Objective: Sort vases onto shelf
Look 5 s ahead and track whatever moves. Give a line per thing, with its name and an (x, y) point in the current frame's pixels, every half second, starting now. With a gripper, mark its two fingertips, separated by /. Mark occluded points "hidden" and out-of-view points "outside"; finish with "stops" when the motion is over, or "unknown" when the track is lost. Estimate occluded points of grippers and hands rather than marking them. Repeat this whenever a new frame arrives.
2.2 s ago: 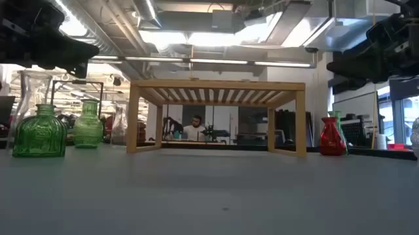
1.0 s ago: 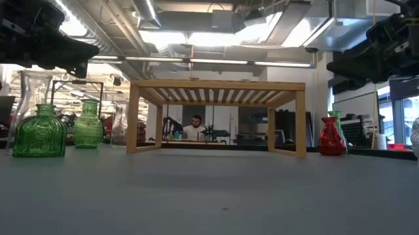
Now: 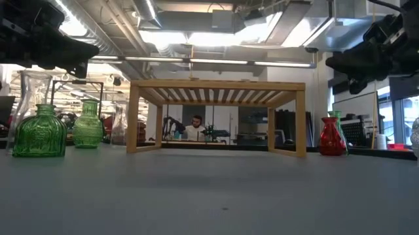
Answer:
robot's left gripper: (97, 50)/(97, 50) (97, 50)/(97, 50) (97, 50)/(97, 50) (97, 50)/(97, 50) (97, 50)/(97, 50) (97, 19)/(97, 19) (99, 2)/(99, 2) outside (117, 7)/(117, 7) stops
robot's right gripper: (326, 64)/(326, 64) (327, 68)/(327, 68) (327, 69)/(327, 69) (327, 69)/(327, 69) (327, 69)/(327, 69) (327, 65)/(327, 65) (327, 43)/(327, 44) (327, 23)/(327, 24) (315, 12)/(315, 12) (313, 7)/(313, 7) (361, 7)/(361, 7)

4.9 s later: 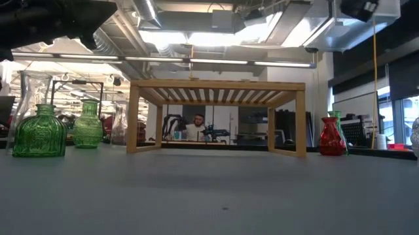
robot's right gripper: (342, 7)/(342, 7) (398, 18)/(398, 19) outside outside outside outside outside outside outside (413, 68)/(407, 72) (344, 32)/(344, 38)

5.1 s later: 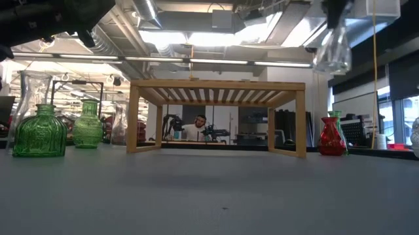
clear fluted glass vase: (333, 50) (294, 56) (279, 62) (273, 67) (273, 68) (274, 69) (275, 69) (275, 70) (273, 70) (270, 70) (268, 69)
robot's right gripper: (330, 30)/(331, 35) (289, 35)/(290, 39) (275, 52)/(278, 55) (272, 59)/(275, 62) (274, 64)/(277, 67) (269, 64)/(273, 67) (268, 64)/(272, 67) (272, 65)/(276, 67) (272, 65)/(275, 67) (268, 65)/(271, 67) (266, 65)/(269, 67)

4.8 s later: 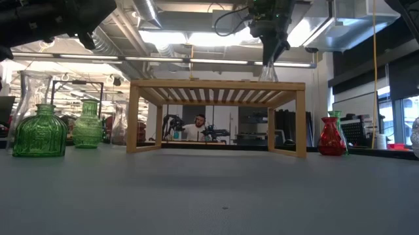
robot's right gripper: (266, 65)/(269, 67) (263, 68)/(266, 71) (260, 65)/(265, 68) (262, 45)/(266, 49) (270, 31)/(274, 35) (263, 47)/(269, 50) (264, 51)/(271, 53) (264, 62)/(271, 64) (265, 63)/(269, 64) stops

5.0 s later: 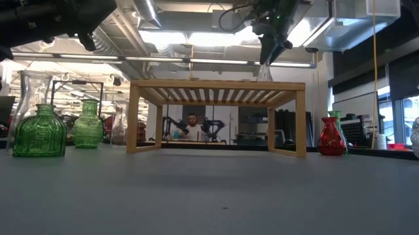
robot's right gripper: (263, 64)/(267, 66) (265, 65)/(269, 67) (263, 65)/(269, 67) (263, 51)/(268, 53) (272, 22)/(276, 28) outside (332, 3)/(334, 14) (360, 47)/(363, 54) (372, 58)/(379, 67) (376, 59)/(386, 68) (407, 65)/(413, 75)

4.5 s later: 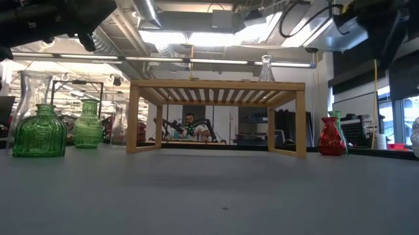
clear round embossed vase: (416, 137) (416, 137) (416, 137) (416, 137) (416, 137) (414, 131) (389, 115) (334, 104) (293, 109) (283, 117) (283, 120)
robot's right gripper: (376, 59)/(386, 68) (407, 65)/(413, 75) (411, 64)/(418, 74) outside outside outside (405, 76)/(401, 83) (340, 65)/(332, 71) (296, 68)/(288, 75) (287, 76)/(279, 83) (287, 81)/(276, 89)

